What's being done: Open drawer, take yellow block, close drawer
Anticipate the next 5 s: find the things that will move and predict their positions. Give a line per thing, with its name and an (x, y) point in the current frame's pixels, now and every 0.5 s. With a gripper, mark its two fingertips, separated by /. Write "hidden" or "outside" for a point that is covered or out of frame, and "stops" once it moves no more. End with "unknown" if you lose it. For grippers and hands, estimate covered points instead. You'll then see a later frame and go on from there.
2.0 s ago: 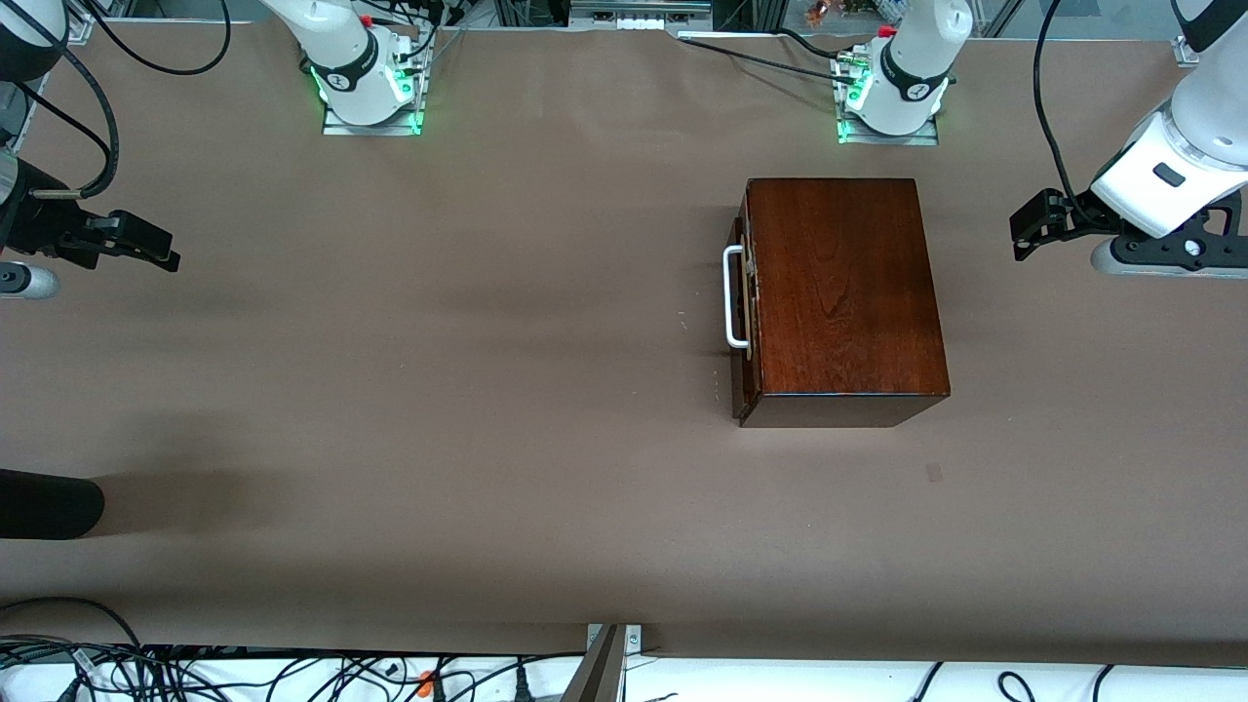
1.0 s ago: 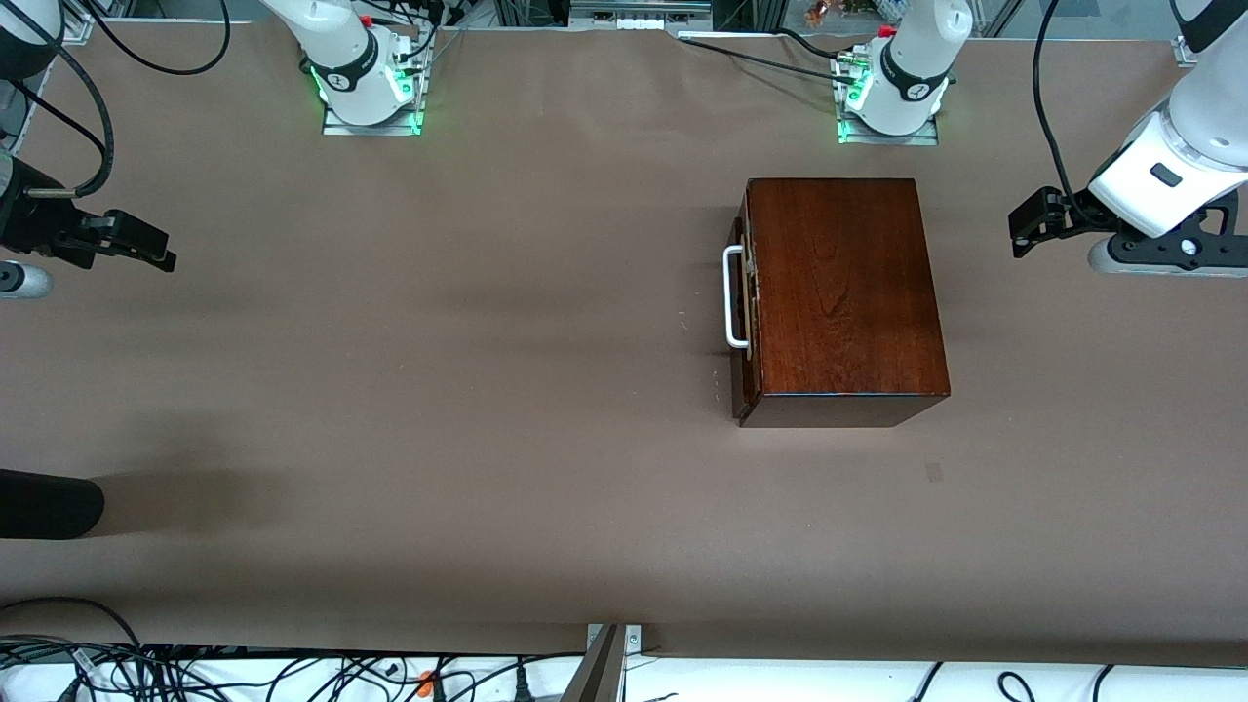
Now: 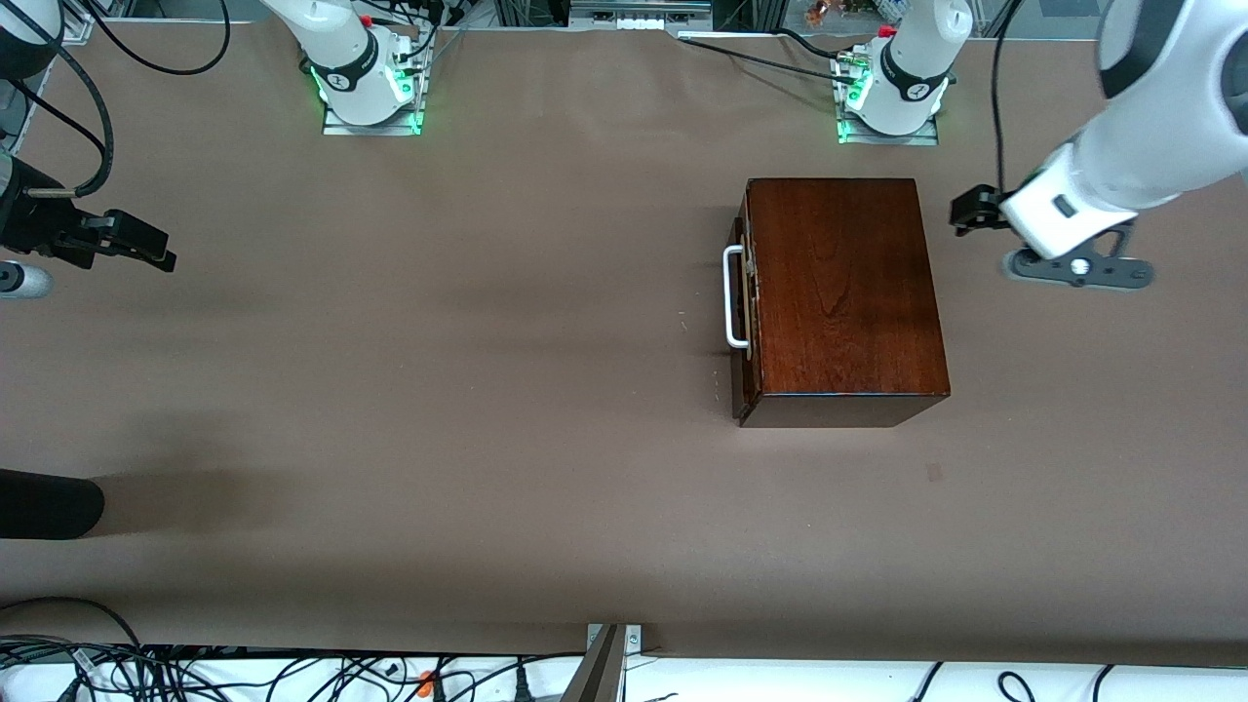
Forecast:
wooden drawer with white handle: (780, 300) (780, 300) (780, 300) (780, 300) (780, 300) (780, 300) (780, 300) (770, 300) (747, 300) (733, 300) (723, 300)
robot's left gripper: (964, 228)/(1040, 236) (864, 261)/(934, 276) (735, 273)/(799, 279) (692, 284)/(749, 285) (684, 293)/(739, 294) (688, 304)/(743, 304) (680, 310)/(734, 311) (672, 308)/(725, 309) (636, 302)/(689, 302) (628, 303)/(681, 302) (616, 304)/(670, 304)

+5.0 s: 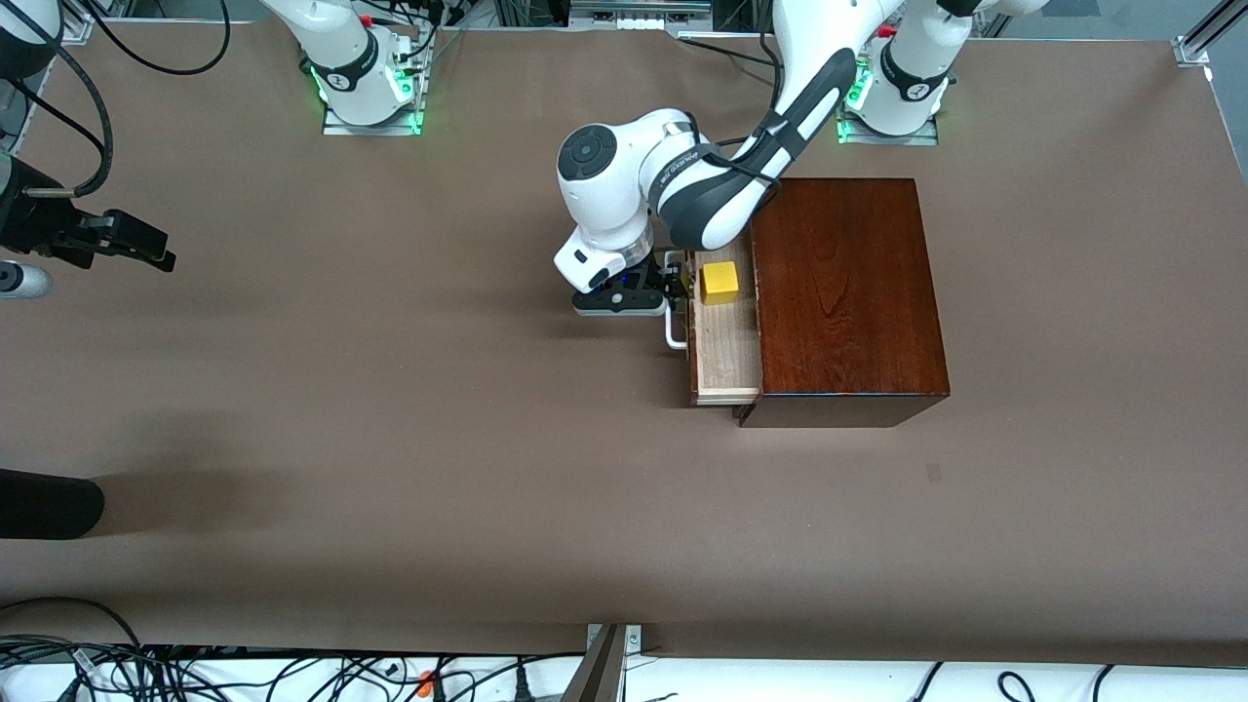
robot's left gripper: (616, 304)/(670, 304) (652, 266)/(712, 260) (800, 248)/(875, 251) (952, 246)/(1032, 255) (1000, 247)/(1078, 252) (1003, 236)/(1081, 240) (1000, 230)/(1078, 234) stops
robot's right gripper: (94, 261)/(168, 264) (94, 261)/(168, 264) (104, 262)/(178, 265) (267, 231)/(332, 250) (468, 184)/(515, 227) (636, 182)/(650, 238) (707, 230)/(709, 283) (714, 260)/(714, 311) (716, 263)/(716, 313) (716, 271)/(716, 308) (717, 272)/(716, 302)

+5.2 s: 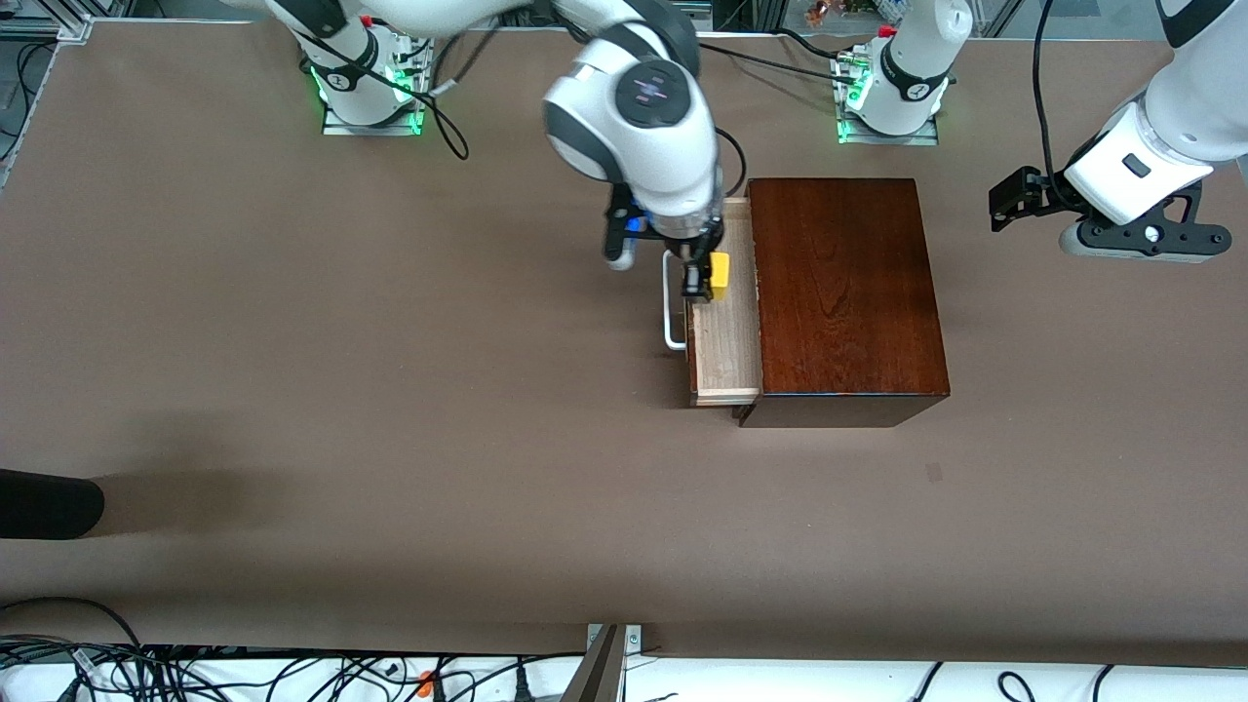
yellow block: (712, 273) (571, 297) (389, 307) (307, 318) (310, 327) (319, 323) stops
robot's left gripper: (997, 223)/(1075, 229) (997, 225)/(1076, 230) (997, 225)/(1076, 230) (991, 223)/(1070, 230) (945, 207)/(1019, 220) (833, 196)/(897, 226) (716, 203)/(760, 251) (645, 220)/(664, 278) (639, 257)/(638, 313) (656, 272)/(651, 324) (661, 271)/(654, 323)
robot's right gripper: (707, 262)/(705, 296) (552, 287)/(567, 322) (353, 302)/(385, 322) (276, 315)/(307, 321) (299, 329)/(327, 330) (304, 326)/(332, 327) (299, 320)/(338, 321) (246, 323)/(301, 323) (165, 294)/(226, 297) (110, 254)/(178, 256) (105, 246)/(180, 248)

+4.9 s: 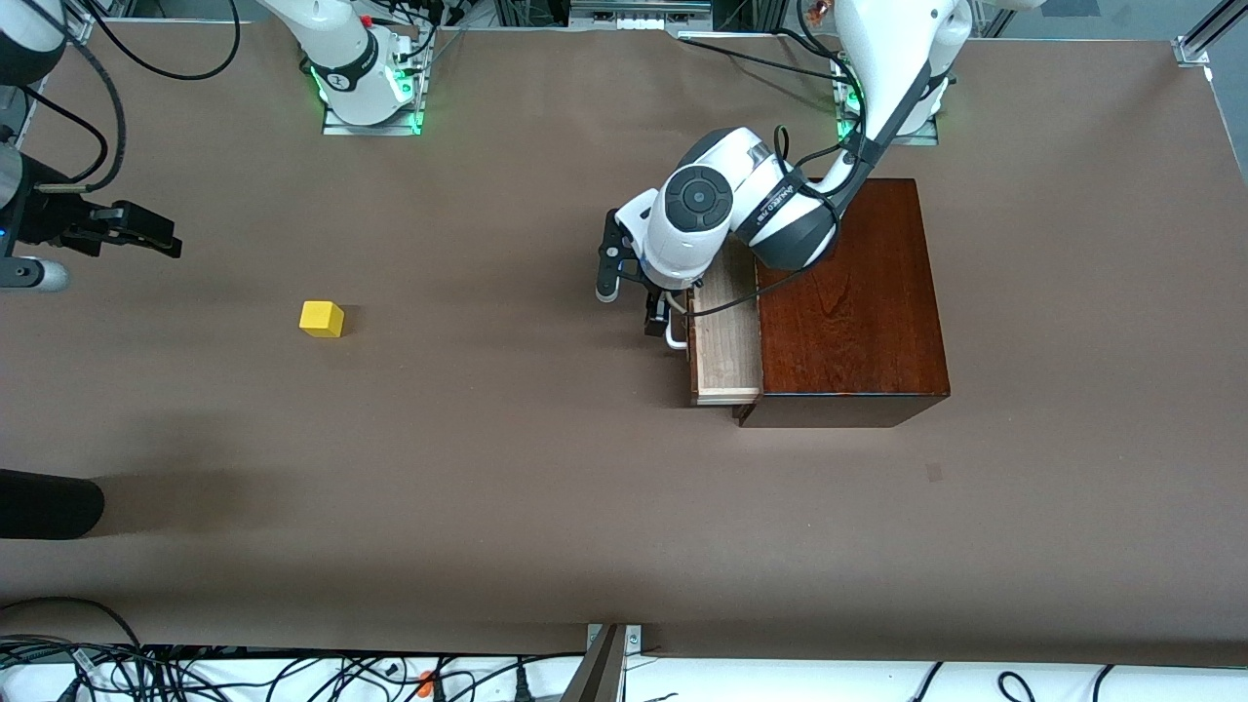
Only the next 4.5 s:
wooden drawer with white handle: (723, 300) (741, 300) (763, 300) (779, 300) stops
robot's left gripper: (658, 271)/(651, 323) (673, 272)/(668, 325) (696, 272)/(694, 326) (711, 277)/(710, 331) (712, 277)/(712, 332) (719, 282)/(720, 337) (707, 272)/(713, 329) (807, 231)/(846, 288) (941, 243)/(1011, 280) (1035, 261)/(1119, 267)

